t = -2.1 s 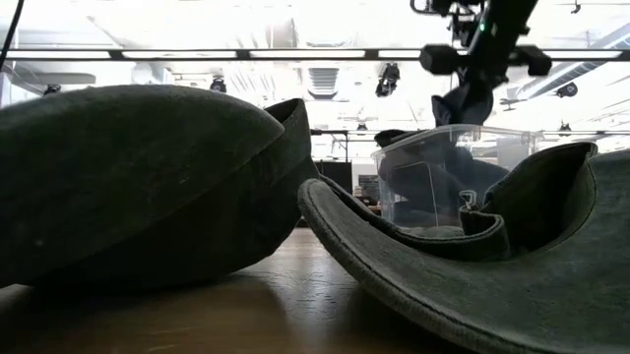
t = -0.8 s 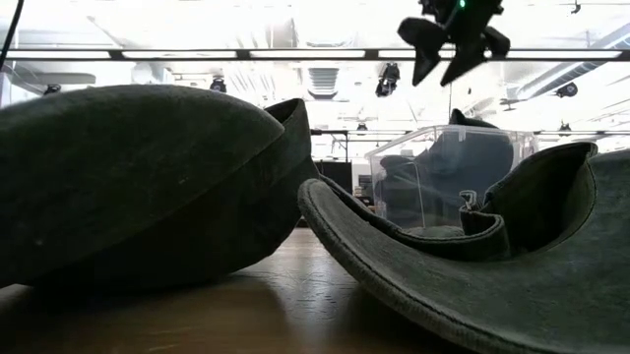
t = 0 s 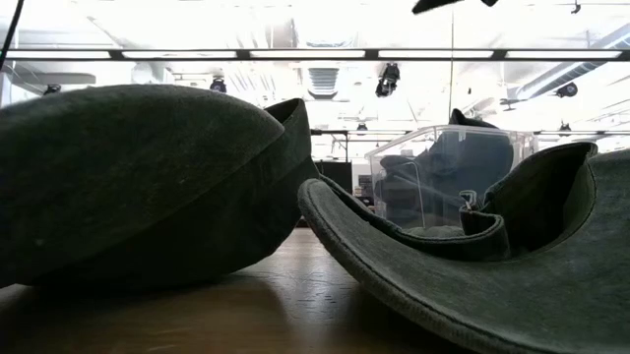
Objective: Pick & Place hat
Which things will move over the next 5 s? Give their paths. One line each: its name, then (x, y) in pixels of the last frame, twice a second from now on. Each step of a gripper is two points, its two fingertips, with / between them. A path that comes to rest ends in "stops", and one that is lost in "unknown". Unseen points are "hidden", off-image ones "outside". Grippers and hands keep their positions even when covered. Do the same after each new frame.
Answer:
olive green cap: (497, 251) (497, 251) (497, 251) (496, 248) (493, 237) (490, 226) (472, 192) (399, 69) (276, 19) (244, 57) (236, 117)
robot's left gripper: outside outside (240, 43)/(229, 30) (248, 38)/(237, 24) (249, 38)/(238, 24) (249, 38)/(238, 24) (249, 38)/(239, 24) outside outside outside outside
robot's right gripper: outside/(412, 12) outside outside outside outside (605, 189)/(623, 209) (615, 151)/(616, 152) (454, 21)/(455, 22) (304, 2)/(305, 3) (277, 42)/(277, 42) (244, 105)/(245, 105)

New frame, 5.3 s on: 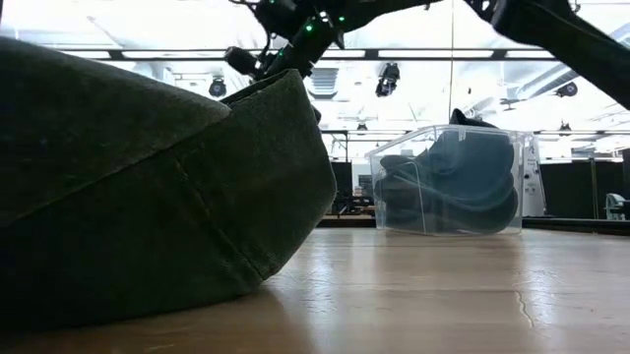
olive green cap: (231, 152) (215, 175) hidden hidden hidden hidden hidden hidden hidden hidden hidden
robot's right gripper: (247, 124)/(248, 124) (248, 137)/(255, 141) (241, 95)/(264, 113) (232, 34)/(257, 65) outside outside/(327, 0) outside/(339, 80) (392, 39)/(375, 120) (282, 68)/(282, 94) (260, 114)/(263, 126) (284, 145)/(284, 145)

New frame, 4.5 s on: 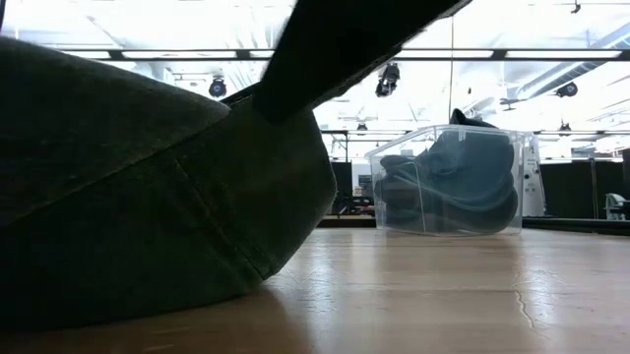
olive green cap: (153, 191) (153, 184) (246, 136) (310, 74) (310, 51) (310, 28) (310, 11) (314, 3) stops
robot's left gripper: outside outside outside (173, 50)/(169, 21) (192, 55)/(189, 22) (233, 49)/(234, 18) (247, 58)/(249, 30) (258, 17)/(257, 1) outside (270, 17)/outside (291, 25)/outside
robot's right gripper: (260, 114)/(263, 126) (284, 145)/(284, 145) (321, 47)/(321, 47) outside outside outside outside outside outside outside outside

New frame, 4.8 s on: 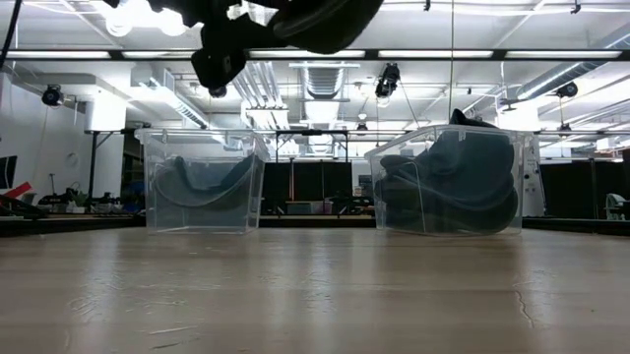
olive green cap: (323, 2) (312, 1) (302, 0) (263, 0) (228, 31) (221, 91) (217, 133) (214, 169) (208, 169) stops
robot's left gripper: (283, 38)/(285, 9) (292, 8)/outside outside outside (183, 28)/(183, 28) (174, 84)/(174, 84) (172, 124)/(173, 124) (171, 138)/(179, 135) (167, 112)/(185, 101) (175, 32)/(185, 12) outside

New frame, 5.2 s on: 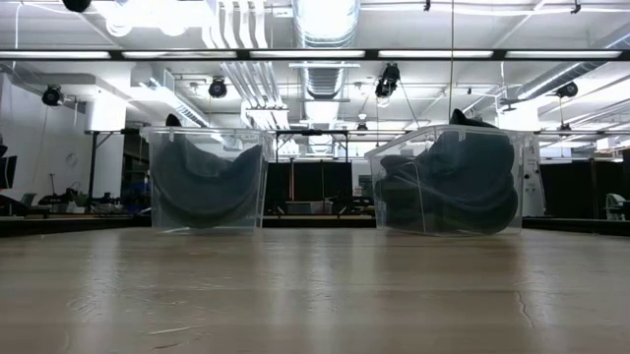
robot's left gripper: outside outside outside (163, 10)/(163, 10) (158, 51)/(158, 51) (157, 72)/(157, 72) (153, 95)/(153, 95) (155, 100)/(155, 100) stops
robot's right gripper: outside outside outside outside (482, 59)/(482, 59) (495, 88)/(495, 88) (507, 98)/(507, 98) (496, 107)/(496, 107) (498, 114)/(498, 114) stops

